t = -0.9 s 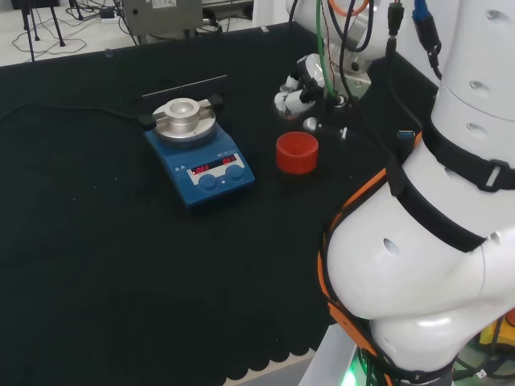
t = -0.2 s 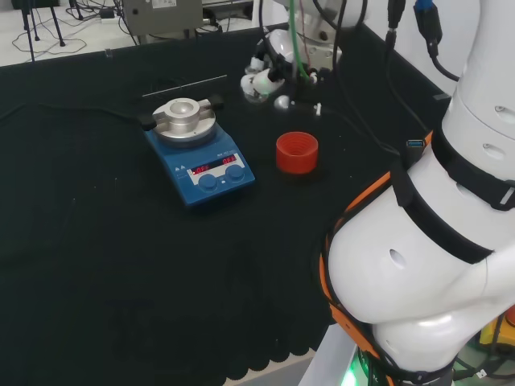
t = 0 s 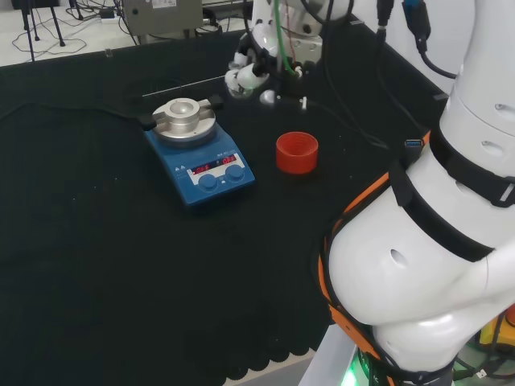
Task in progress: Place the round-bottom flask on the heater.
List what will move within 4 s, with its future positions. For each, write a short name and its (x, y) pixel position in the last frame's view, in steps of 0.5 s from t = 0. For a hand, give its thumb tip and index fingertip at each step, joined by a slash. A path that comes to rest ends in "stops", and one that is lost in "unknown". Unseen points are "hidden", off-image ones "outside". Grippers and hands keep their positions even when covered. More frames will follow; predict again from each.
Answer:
small glass round-bottom flask: (239, 85) (222, 84) (192, 85) (189, 90) (185, 94) (182, 99) (181, 102) (182, 104) (184, 106)
white robot hand: (243, 80)/(230, 80) (227, 77)/(214, 78) (197, 77)/(184, 80) (193, 81)/(180, 84) (189, 85)/(176, 89) (184, 89)/(172, 93) (183, 92)/(171, 96) (184, 95)/(172, 99) (186, 97)/(175, 100)

